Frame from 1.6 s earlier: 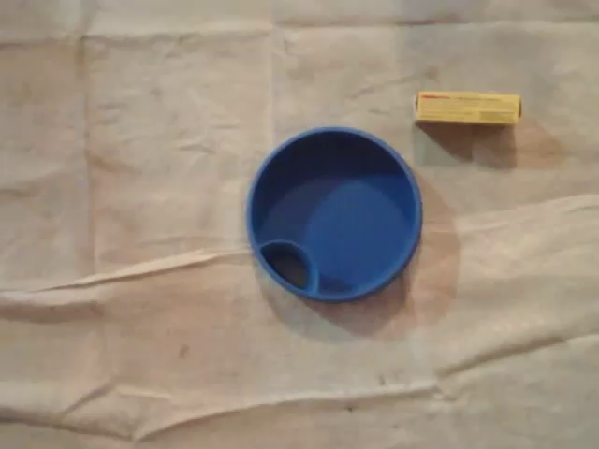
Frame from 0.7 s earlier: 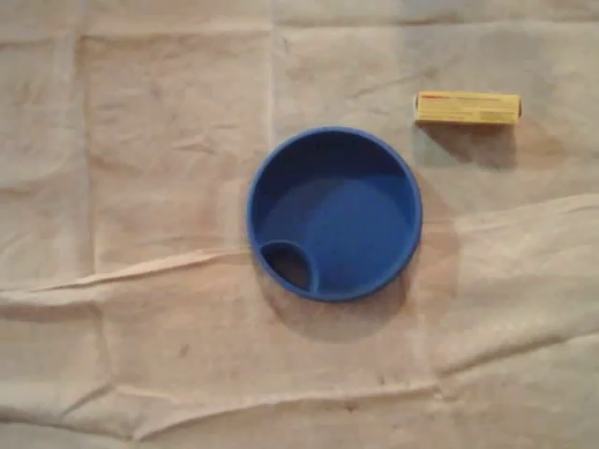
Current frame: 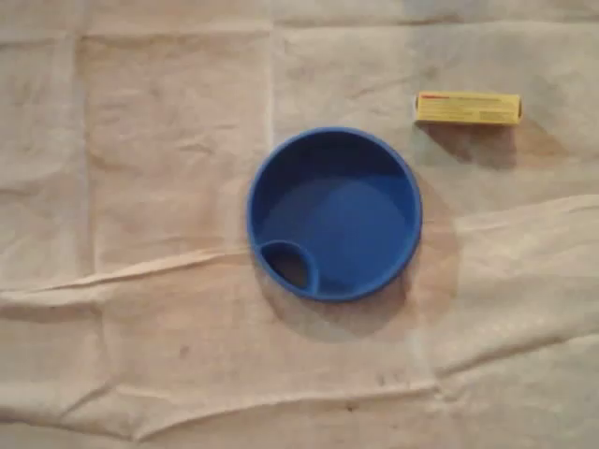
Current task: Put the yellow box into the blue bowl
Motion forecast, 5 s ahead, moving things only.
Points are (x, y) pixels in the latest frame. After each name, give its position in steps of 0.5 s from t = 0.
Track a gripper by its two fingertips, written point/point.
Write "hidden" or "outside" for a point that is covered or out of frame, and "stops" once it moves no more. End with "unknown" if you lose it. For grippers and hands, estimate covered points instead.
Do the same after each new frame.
black robot gripper: outside outside outside (535, 36)/(535, 5) (527, 103)/(530, 16) (505, 132)/(511, 40) (503, 155)/(508, 58) (502, 175)/(506, 78) (495, 170)/(499, 81) (493, 167)/(498, 80) (495, 133)/(498, 79)

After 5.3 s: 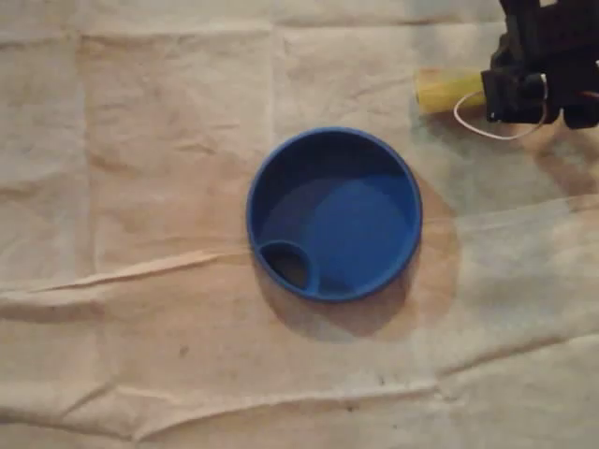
yellow box: (468, 90) (452, 79) (436, 69) (420, 58) (387, 111) (354, 163) (332, 185) (323, 187) (331, 193) stops
black robot gripper: (496, 108)/(498, 79) (480, 99)/(484, 70) (465, 90)/(469, 62) (449, 81)/(455, 53) (414, 137)/(421, 107) (378, 193)/(386, 162) (356, 215)/(365, 184) (343, 217)/(355, 185) (336, 228)/(354, 181) (375, 185)/(396, 118) (417, 137)/(438, 56)

